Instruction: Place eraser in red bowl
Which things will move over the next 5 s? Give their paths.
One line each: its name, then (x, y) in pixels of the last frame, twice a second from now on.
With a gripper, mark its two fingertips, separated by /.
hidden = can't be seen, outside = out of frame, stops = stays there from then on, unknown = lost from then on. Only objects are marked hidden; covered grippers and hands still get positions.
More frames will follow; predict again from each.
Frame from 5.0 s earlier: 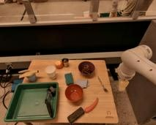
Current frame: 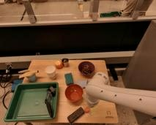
dark rectangular eraser: (76, 115) (76, 115) (76, 115) (76, 115) (76, 115) (75, 116) (74, 116) (74, 116) (74, 117) (74, 118) (75, 119)
robot's right gripper: (92, 115)/(83, 96) (89, 117)/(80, 99) (89, 118)/(80, 101) (88, 118)/(80, 103) (86, 115)/(82, 107) (87, 120)/(78, 105) (88, 121)/(79, 103) (87, 122)/(78, 104) outside/(73, 108) outside/(69, 111) (79, 121)/(75, 116)

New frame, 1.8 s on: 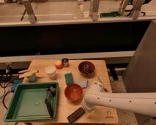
dark rectangular eraser: (76, 115) (75, 116) (74, 116) (74, 116) (74, 117) (74, 118) (75, 119) (75, 118) (75, 115) (74, 112) (74, 110)
robot's right gripper: (87, 117)/(81, 105) (86, 118)/(80, 106) (87, 121)/(78, 104) (88, 121)/(80, 103) (85, 124)/(75, 107) outside/(70, 109) (80, 123)/(74, 114) (76, 118)/(75, 117) (77, 116)/(76, 115) (78, 113)/(77, 111) (77, 109)/(77, 108)

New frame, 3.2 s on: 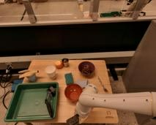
dark rectangular eraser: (75, 119) (75, 117) (74, 114) (74, 111) (74, 109) (74, 106) (74, 103) (74, 101) (74, 98) (74, 95) (74, 93)
robot's right gripper: (79, 121)/(75, 116) (78, 117)/(77, 116) (78, 115)/(77, 113) (77, 111)/(76, 110) (77, 107)/(76, 106) (77, 103)/(76, 102) (77, 100)/(76, 99) (77, 97)/(76, 96) (78, 95)/(77, 94) (77, 94)/(77, 92) (77, 93)/(76, 91)

